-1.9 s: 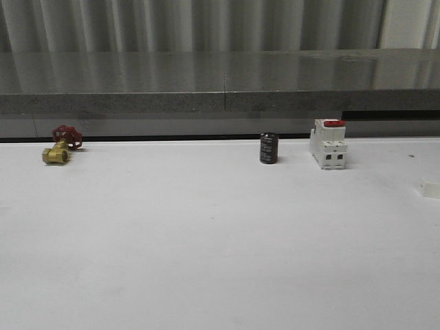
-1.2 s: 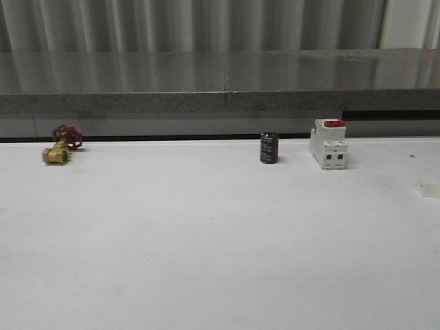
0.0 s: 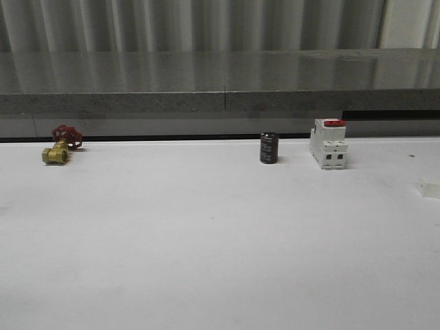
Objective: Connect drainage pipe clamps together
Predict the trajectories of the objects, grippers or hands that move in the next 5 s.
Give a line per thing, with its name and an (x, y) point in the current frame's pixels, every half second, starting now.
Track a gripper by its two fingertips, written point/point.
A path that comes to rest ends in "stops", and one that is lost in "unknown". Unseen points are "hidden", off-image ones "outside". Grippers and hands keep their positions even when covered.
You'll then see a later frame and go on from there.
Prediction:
white half-ring pipe clamp: hidden hidden hidden (3, 199) (86, 197) (169, 196) (164, 210) stops
robot's left gripper: outside outside outside outside (45, 177)/(56, 175) (132, 202)/(142, 201) (132, 185)/(156, 183) (106, 95)/(107, 94) outside outside outside

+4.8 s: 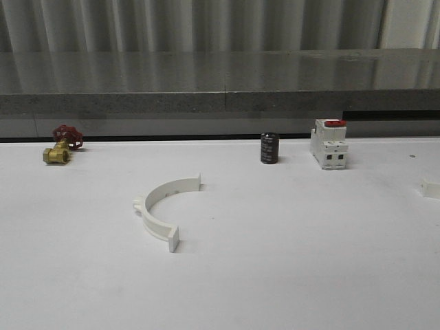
white half-ring pipe clamp: (432, 188) (432, 188) (432, 188) (432, 188) (432, 188) (432, 188) (432, 180) (400, 160) (311, 182) (233, 202) (213, 210)
robot's right gripper: outside outside outside outside outside outside outside outside (341, 185)/(360, 188) (252, 207)/(269, 209) (234, 221)/(249, 225)

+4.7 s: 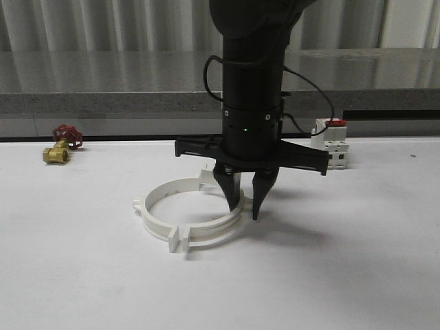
white half-ring pipe clamp: (219, 208) (208, 211) stops
robot's right gripper: (240, 213)/(256, 216) (230, 219)/(246, 223) (217, 209)/(249, 216) (259, 171)/(259, 171) (366, 136)/(366, 136) outside outside stops

